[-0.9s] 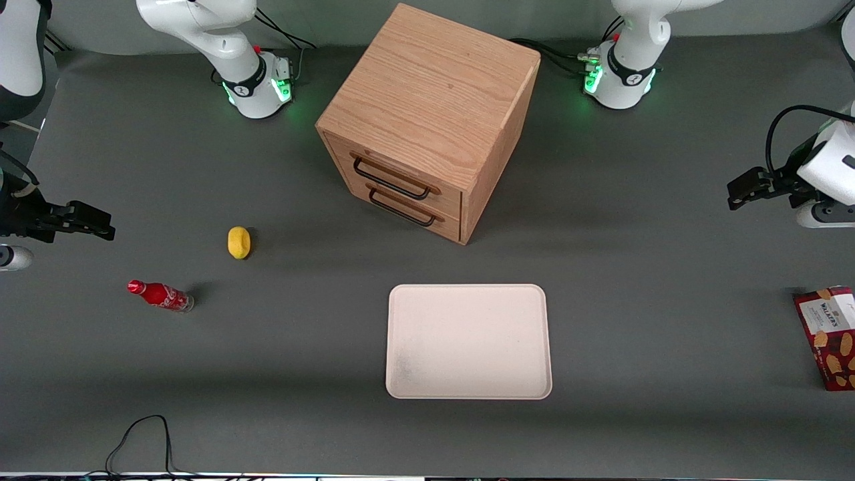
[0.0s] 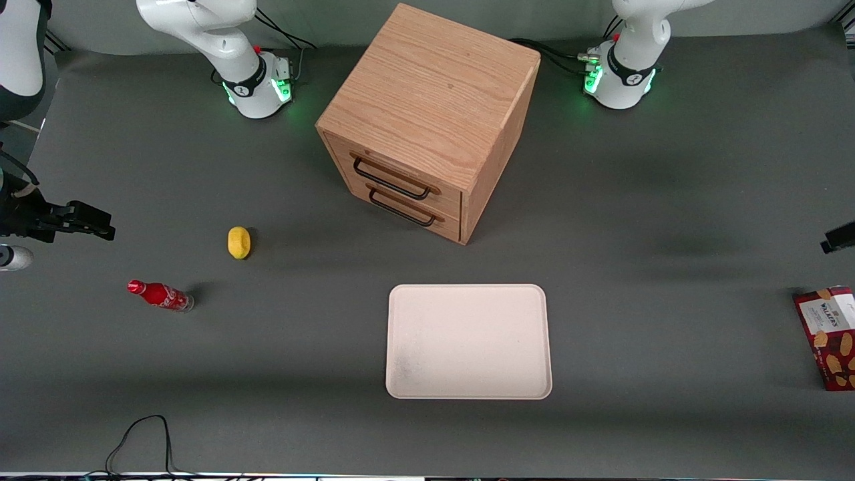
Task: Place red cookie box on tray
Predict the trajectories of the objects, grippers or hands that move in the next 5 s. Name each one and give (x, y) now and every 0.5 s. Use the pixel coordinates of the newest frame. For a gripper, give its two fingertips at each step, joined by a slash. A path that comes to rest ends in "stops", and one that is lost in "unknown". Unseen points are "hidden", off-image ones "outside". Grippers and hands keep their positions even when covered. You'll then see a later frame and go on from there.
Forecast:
red cookie box: (831, 338) (831, 338) (831, 338) (831, 338) (831, 335) (832, 317) (742, 308) (648, 322) (554, 335) (537, 330) (536, 329)
gripper: (824, 249)/outside outside (840, 317)/outside (817, 328)/(844, 325) (830, 328)/(835, 328) (838, 305)/(843, 306) (727, 293)/(732, 294) (592, 310)/(596, 310) (542, 330)/(546, 330) (534, 323)/(539, 324) (530, 330)/(564, 332)

